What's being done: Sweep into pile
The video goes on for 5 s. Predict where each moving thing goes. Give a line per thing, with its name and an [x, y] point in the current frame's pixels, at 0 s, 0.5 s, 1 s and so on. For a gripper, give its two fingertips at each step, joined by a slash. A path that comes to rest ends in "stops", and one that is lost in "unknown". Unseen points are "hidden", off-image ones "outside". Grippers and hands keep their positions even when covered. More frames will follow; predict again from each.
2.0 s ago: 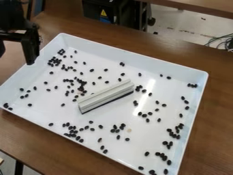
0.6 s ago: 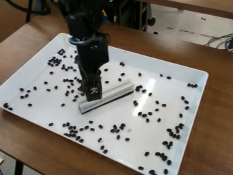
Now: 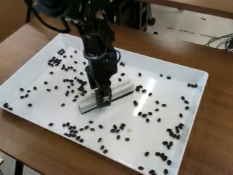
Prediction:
silver aluminum sweeper bar: [106, 96] [107, 96] [111, 91] [148, 104] [182, 123] [167, 123] [153, 115] [117, 100] [68, 84] [50, 71] [73, 69]
black beans: [103, 104] [103, 104] [103, 104] [103, 104] [103, 104] [102, 104] [100, 104] [94, 102] [82, 99] [73, 98] [72, 98]
black robot gripper: [104, 106]/[95, 91] [107, 107]/[99, 94] [112, 100]/[104, 90] [154, 113]/[139, 106] [188, 135]/[171, 128] [171, 133]/[155, 127] [157, 126]/[143, 119] [121, 108]/[107, 100] [70, 92]/[58, 83] [52, 78]/[40, 69] [75, 76]/[63, 67]

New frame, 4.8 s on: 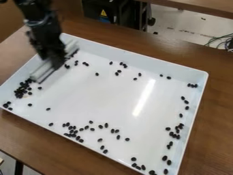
silver aluminum sweeper bar: [55, 61] [97, 81] [124, 97] [150, 114] [177, 130] [174, 123] [173, 128] [148, 126] [109, 115] [77, 103] [72, 87]
black beans: [72, 98] [72, 98] [72, 98] [72, 98] [72, 98] [72, 98] [72, 98] [70, 97] [66, 96] [63, 94] [60, 93]
black robot gripper: [57, 69]/[45, 60] [99, 86]/[86, 79] [126, 105]/[112, 97] [154, 125]/[138, 116] [182, 144]/[163, 134] [180, 136]/[162, 127] [178, 141]/[161, 134] [154, 136]/[137, 130] [114, 123]/[99, 117] [81, 110]/[67, 103] [76, 95]/[61, 87]

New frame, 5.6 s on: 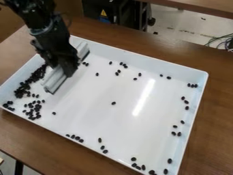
silver aluminum sweeper bar: [67, 68] [126, 83] [185, 99] [183, 103] [182, 107] [184, 104] [181, 103] [151, 98] [121, 86] [90, 73] [52, 66]
black beans: [57, 92] [57, 92] [57, 92] [57, 92] [57, 92] [57, 92] [57, 92] [56, 92] [55, 92] [54, 91] [52, 91]
black robot gripper: [70, 76]/[55, 68] [130, 93]/[115, 86] [191, 110]/[175, 103] [189, 113]/[173, 106] [187, 116]/[171, 109] [189, 113]/[173, 107] [187, 112]/[171, 106] [156, 106]/[142, 100] [125, 93]/[111, 87] [93, 78]/[80, 72] [56, 71]/[42, 66]

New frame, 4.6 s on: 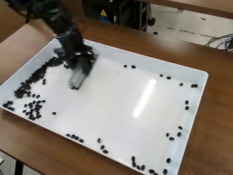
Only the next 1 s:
silver aluminum sweeper bar: [84, 70] [53, 63] [58, 52]
black robot gripper: [87, 75]/[74, 69] [57, 69]/[43, 64] [63, 58]/[48, 54]

